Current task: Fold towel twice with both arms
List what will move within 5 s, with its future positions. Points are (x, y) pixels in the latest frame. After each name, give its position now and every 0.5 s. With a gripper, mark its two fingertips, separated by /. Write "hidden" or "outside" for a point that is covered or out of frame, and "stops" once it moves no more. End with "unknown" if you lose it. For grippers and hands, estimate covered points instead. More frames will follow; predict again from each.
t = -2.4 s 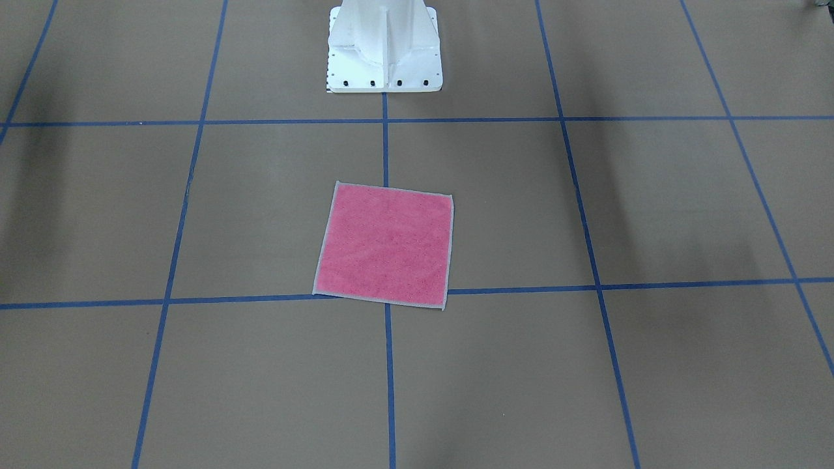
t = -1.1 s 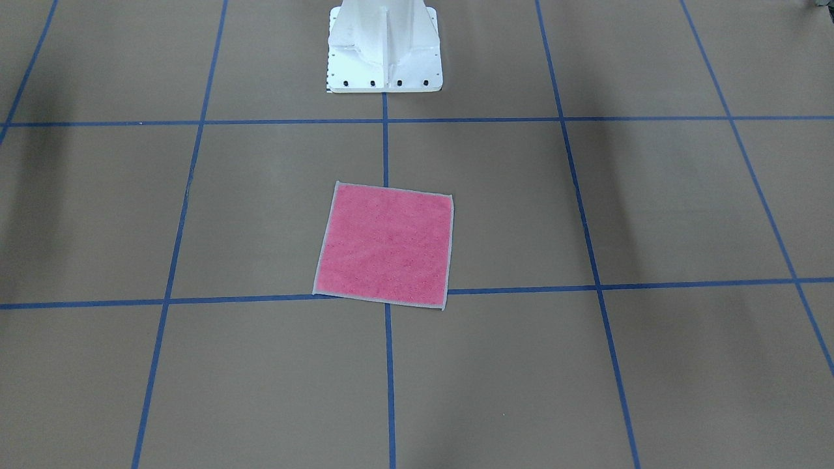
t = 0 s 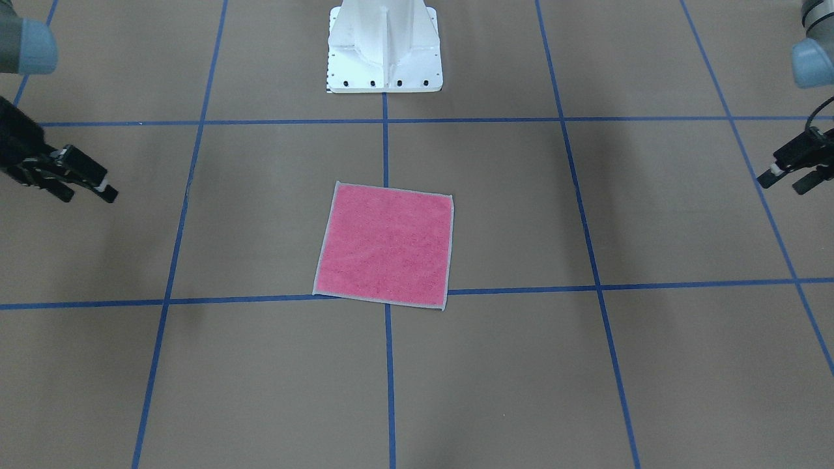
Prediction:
robot's left gripper: (786, 189)/(755, 183) (684, 207)/(656, 209) (569, 216)/(540, 222) (502, 209)/(471, 213) (474, 203)/(443, 210) (455, 197)/(430, 203) (448, 197)/(436, 200) (448, 200)/(439, 202) stops
robot's right gripper: (123, 198)/(82, 197) (246, 183)/(211, 176) (312, 176)/(279, 170) (326, 186)/(293, 179) (328, 185)/(295, 179) (328, 185)/(295, 178) (328, 185)/(295, 178) (327, 185)/(294, 178) (326, 185)/(293, 179) (323, 185)/(290, 173) (346, 184)/(319, 169)

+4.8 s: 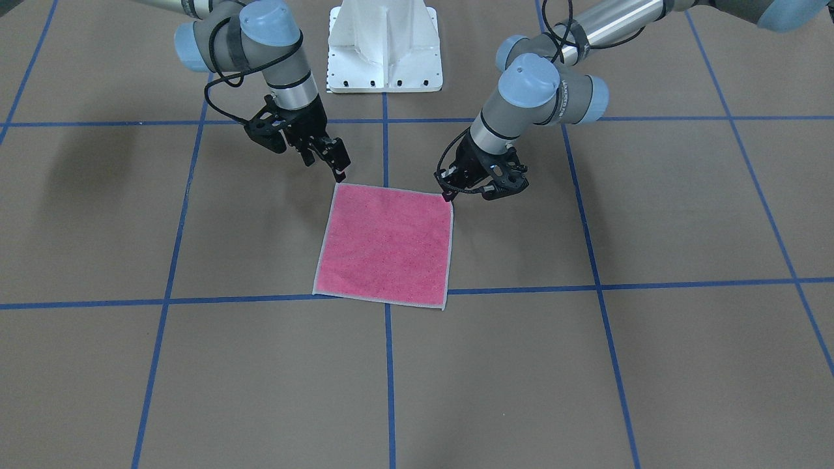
pink and grey towel: (386, 245) (386, 245) (386, 245) (386, 245) (386, 245) (386, 245) (386, 245) (386, 245) (381, 231) (375, 213) (371, 200)
robot's left gripper: (444, 202)/(444, 202) (445, 202)/(444, 202) (445, 202)/(444, 202) (444, 201)/(443, 202) (443, 201)/(443, 201) (443, 201)/(443, 201) (443, 201)/(443, 201) (443, 201)/(442, 201) (441, 199)/(440, 199) (426, 172)/(425, 172) (413, 142)/(412, 142)
robot's right gripper: (341, 182)/(312, 167) (349, 188)/(325, 174) (351, 190)/(331, 176) (350, 193)/(335, 179) (349, 197)/(334, 184) (352, 199)/(338, 186) (347, 195)/(342, 190) (347, 193)/(342, 189) (342, 190)/(342, 190) (326, 169)/(326, 169) (316, 149)/(316, 149)

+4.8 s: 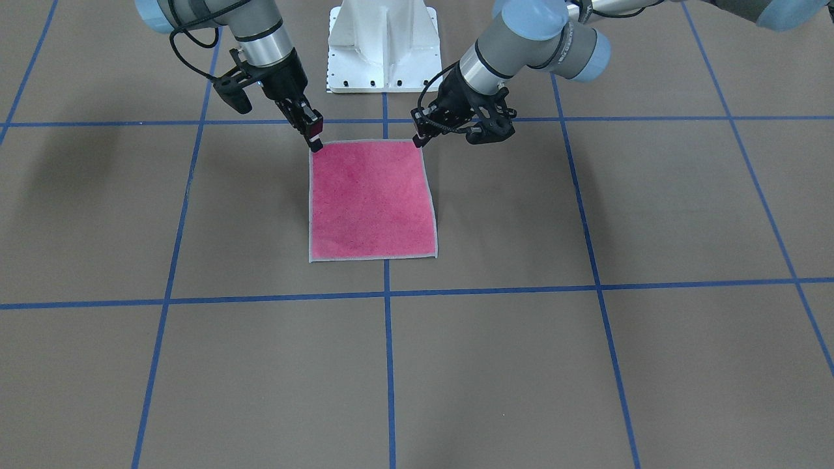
pink and grey towel: (371, 201) (371, 199) (372, 211) (373, 221) (373, 225) stops
robot's left gripper: (414, 146)/(414, 146) (418, 155)/(417, 155) (425, 180)/(425, 180) (428, 191)/(428, 192) (424, 203)/(424, 204) (427, 213)/(426, 213) (429, 216)/(428, 217) (447, 222)/(426, 231) (453, 221)/(424, 233) (444, 207)/(411, 219) (432, 200)/(399, 209)
robot's right gripper: (317, 151)/(317, 151) (317, 163)/(317, 163) (319, 185)/(319, 185) (319, 198)/(319, 198) (318, 207)/(317, 207) (320, 216)/(320, 216) (317, 224)/(317, 224) (316, 243)/(306, 235) (319, 248)/(285, 230) (289, 252)/(245, 242) (250, 259)/(199, 255)

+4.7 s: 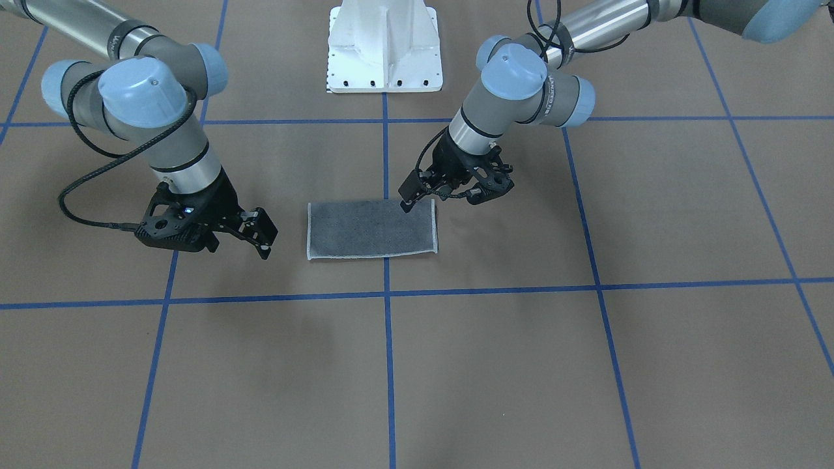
robot's left gripper: (438, 202)/(404, 213) (431, 200)/(399, 209) (436, 203)/(410, 211) (434, 202)/(411, 210) (432, 203)/(412, 210) (432, 203)/(413, 210) (431, 205)/(416, 211) (432, 205)/(418, 211) (431, 207)/(424, 209) (428, 207)/(427, 208) (433, 207)/(432, 207)
robot's right gripper: (267, 256)/(219, 250) (248, 259)/(197, 256) (247, 259)/(196, 256) (247, 258)/(196, 255) (246, 259)/(195, 256) (246, 259)/(194, 256) stops

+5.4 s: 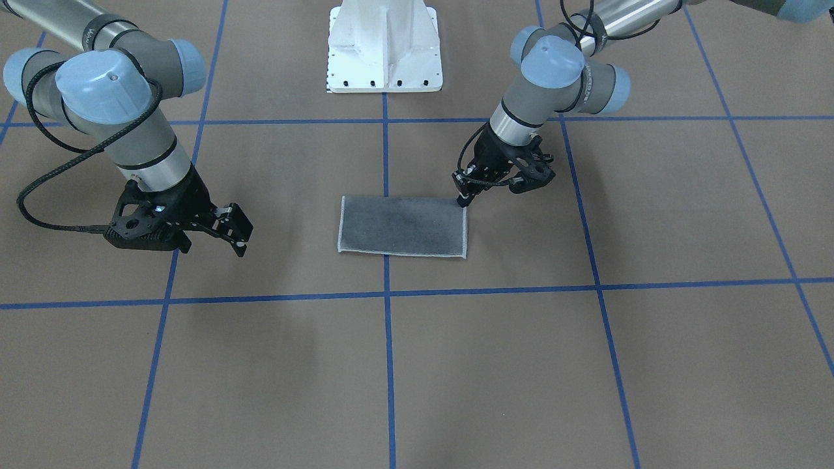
pink and grey towel: (403, 227) (404, 225) (405, 223) (398, 222) (392, 222) (386, 221) stops
robot's left gripper: (459, 207)/(459, 207) (464, 200)/(463, 200) (428, 201)/(427, 201) (397, 207)/(397, 207) (376, 207)/(376, 207) (365, 206)/(364, 206) (357, 202)/(357, 202) (355, 198)/(354, 198) (357, 199)/(342, 197) (383, 206)/(341, 204) (488, 214)/(442, 213)
robot's right gripper: (241, 253)/(190, 251) (242, 253)/(190, 250) (242, 252)/(191, 250) (242, 252)/(191, 249) (242, 252)/(190, 250) (242, 252)/(190, 249) (241, 252)/(190, 250) (240, 252)/(189, 250) (240, 251)/(189, 249) (229, 256)/(177, 253) (119, 270)/(60, 269)

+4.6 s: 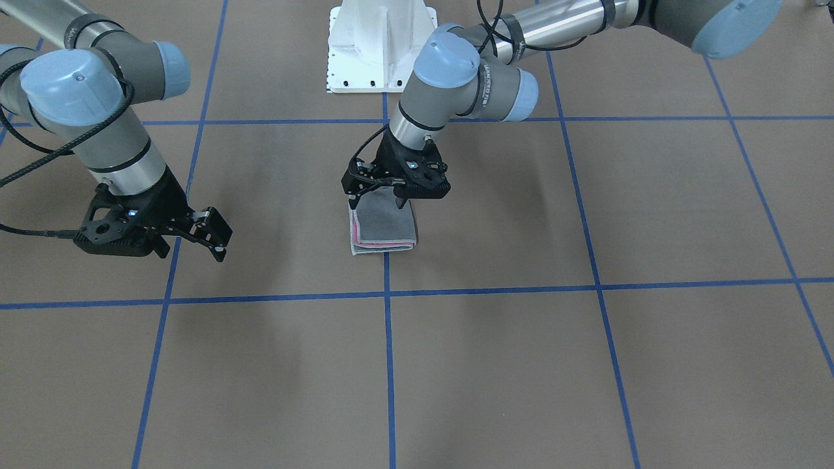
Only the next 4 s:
robot's left gripper: (392, 209)/(349, 208) (507, 212)/(460, 211) (654, 192)/(601, 186) (813, 174)/(757, 161) outside/(833, 141) outside outside stops
robot's right gripper: (222, 258)/(169, 255) (99, 270)/(38, 270) outside outside outside outside outside outside outside

